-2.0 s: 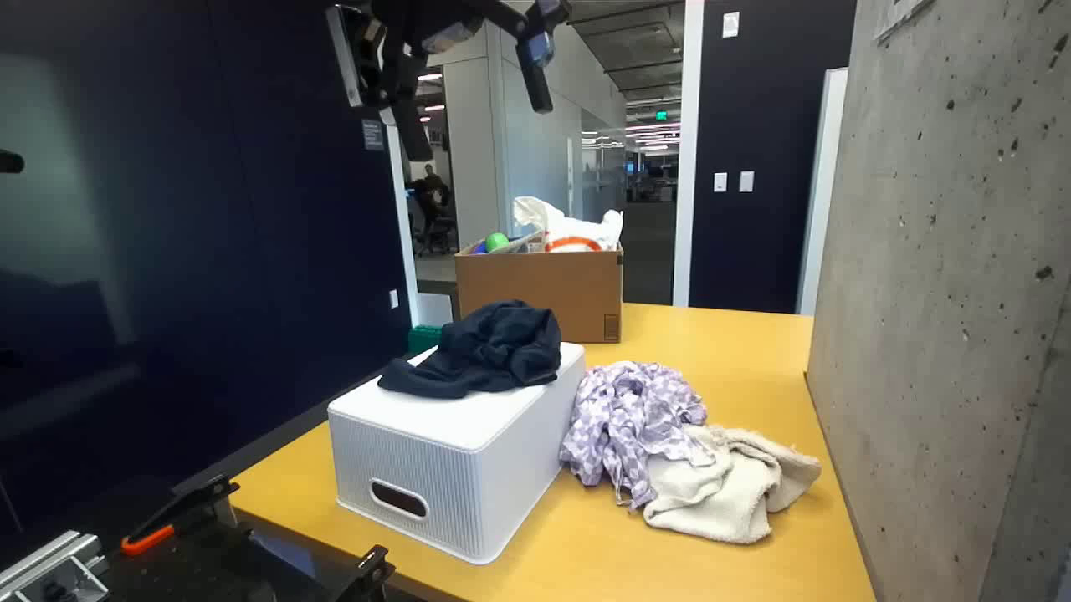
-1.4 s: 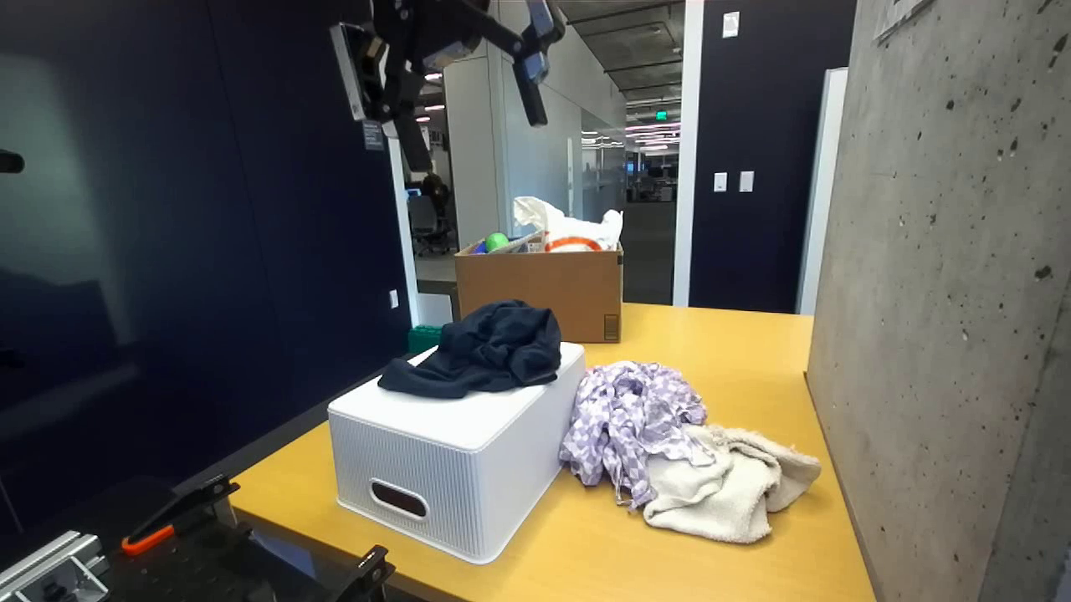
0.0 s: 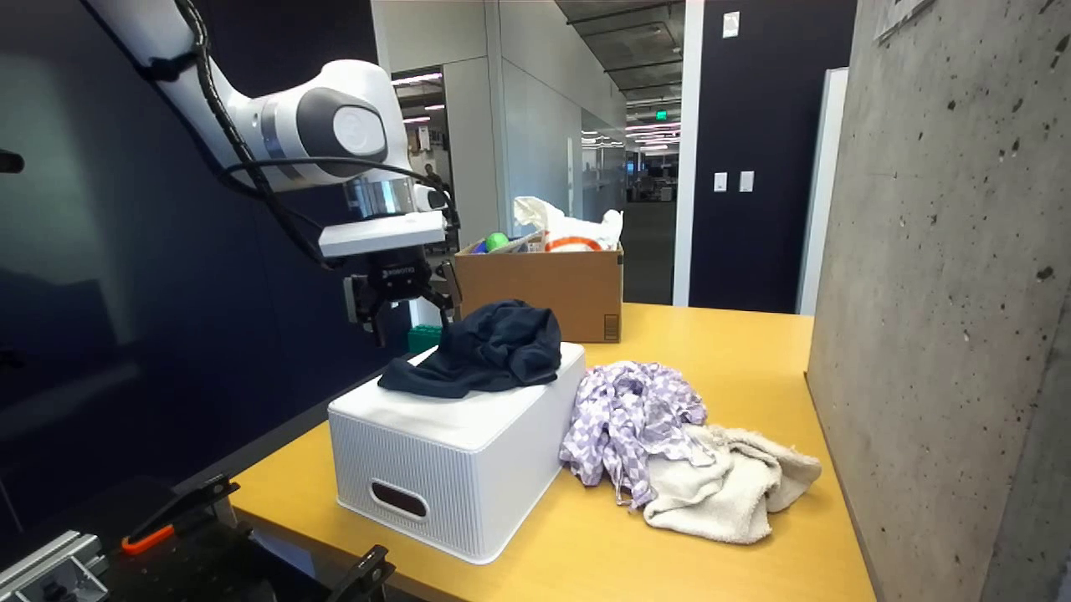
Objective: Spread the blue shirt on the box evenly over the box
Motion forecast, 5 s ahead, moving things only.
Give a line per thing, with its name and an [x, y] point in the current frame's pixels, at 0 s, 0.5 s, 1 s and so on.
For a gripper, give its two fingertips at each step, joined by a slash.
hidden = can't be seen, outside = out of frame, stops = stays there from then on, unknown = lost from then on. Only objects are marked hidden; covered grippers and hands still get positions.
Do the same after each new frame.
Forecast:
dark blue shirt: [480, 353] [480, 353] [480, 353] [481, 352] [482, 351] [471, 331] [460, 310] [454, 299] [489, 290] [532, 277] [611, 316]
gripper: [446, 333]/[385, 343] [444, 355]/[387, 364] [429, 378]/[388, 384] [416, 384]/[408, 385] [409, 361]/[407, 362] [391, 278]/[389, 278] [369, 215]/[367, 215] [385, 179]/[384, 179] [494, 152]/[493, 153] [580, 106]/[577, 107] [662, 37]/[659, 39]

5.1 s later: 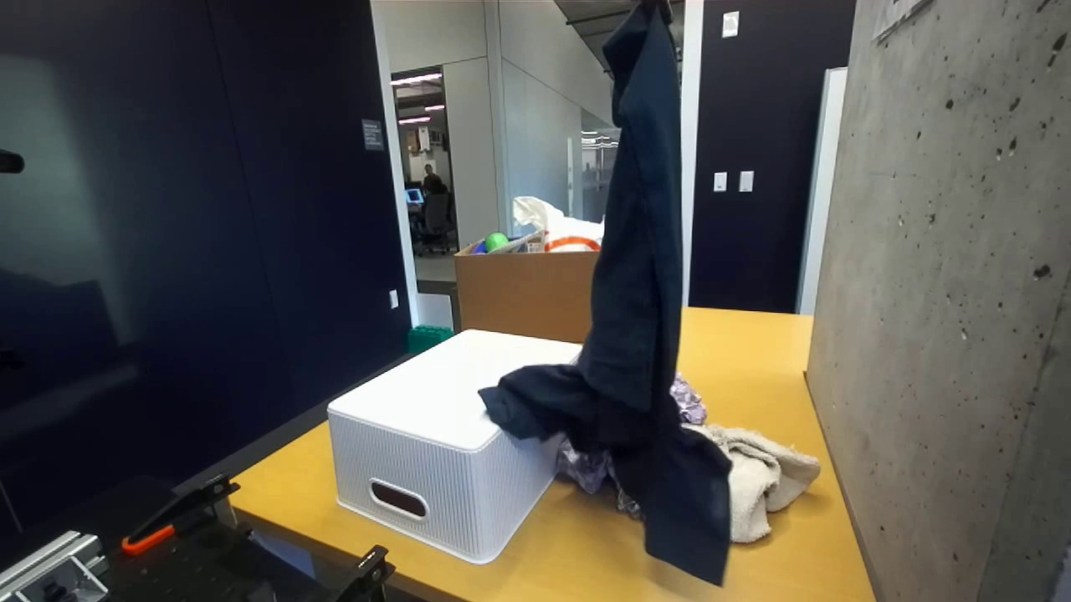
dark blue shirt: [633, 326] [592, 363] [539, 363] [507, 369] [524, 416] stops
gripper: [671, 21]/[668, 22] [564, 75]/[562, 76] [455, 109]/[453, 110] [395, 138]/[388, 140] [436, 152]/[399, 163] [447, 153]/[387, 162] [432, 155]/[367, 163] [428, 139]/[365, 156] [399, 129]/[341, 168] [421, 285]/[363, 329] [445, 354]/[384, 400]

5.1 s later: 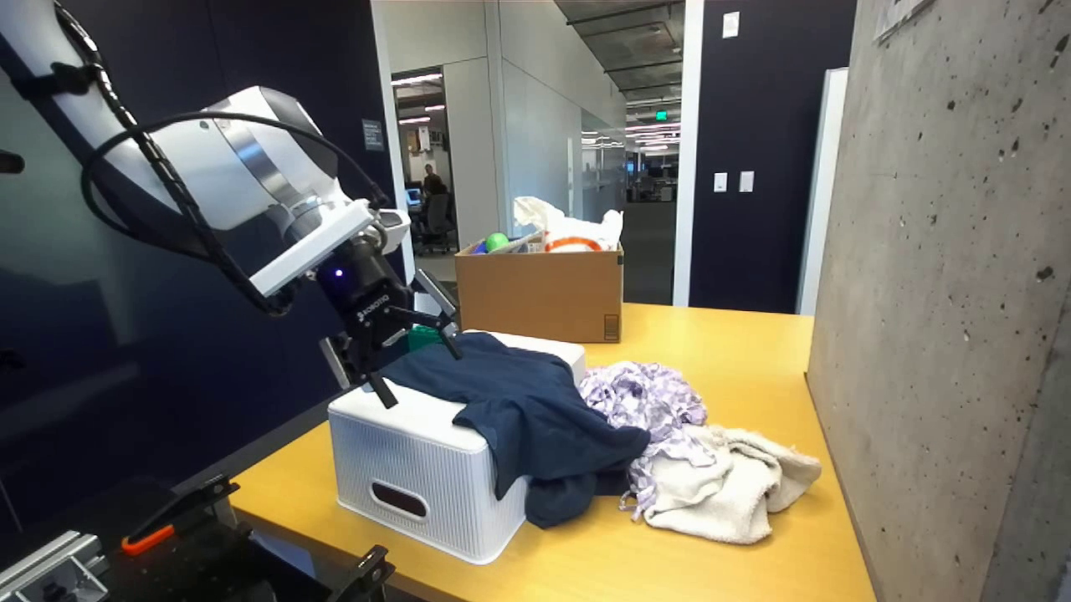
dark blue shirt: [524, 416] [524, 416] [524, 416] [524, 416] [524, 416] [525, 416] [524, 416] [511, 419] [487, 424] [469, 431] [458, 438]
gripper: [460, 357]/[399, 401] [496, 355]/[436, 394] [505, 391]/[445, 428] [510, 395]/[452, 432] [518, 395]/[467, 428] [505, 417]/[487, 429] [489, 418]/[485, 420] [441, 379]/[437, 382] [380, 366]/[376, 368] [338, 362]/[334, 365] [323, 368]/[319, 370]

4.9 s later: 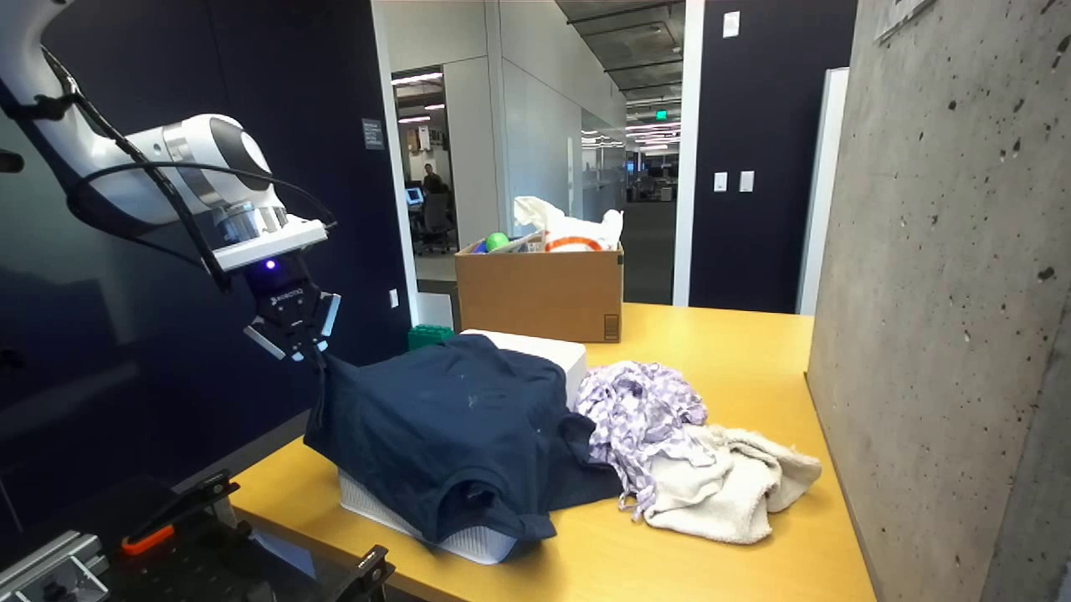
gripper: [326, 366]/[321, 368] [337, 363]/[312, 373] [395, 318]/[337, 340] [482, 245]/[432, 264] [505, 260]/[471, 271] [493, 301]/[464, 307] [487, 332]/[460, 338] [489, 340]/[463, 346] [483, 346]/[469, 350] [477, 345]/[476, 345] [492, 347]/[491, 347]

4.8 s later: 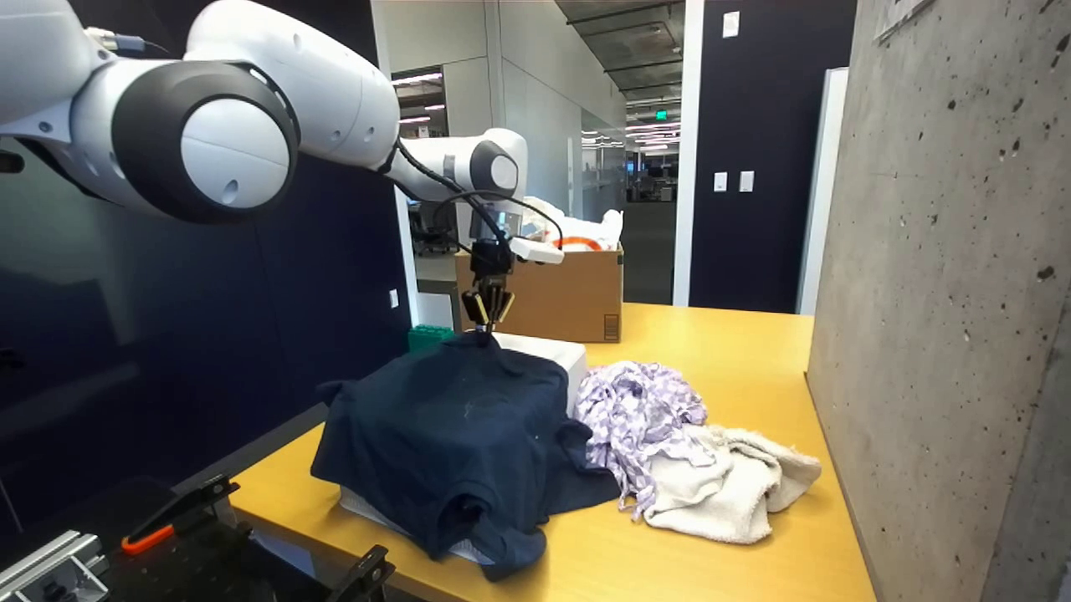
gripper: [484, 345]/[483, 345] [501, 353]/[500, 353] [509, 345]/[508, 346] [554, 327]/[553, 328] [583, 325]/[582, 326] [586, 323]/[579, 330] [570, 288]/[545, 304] [490, 275]/[448, 287] [446, 289]/[399, 302] [448, 281]/[401, 294] [403, 188]/[355, 205]

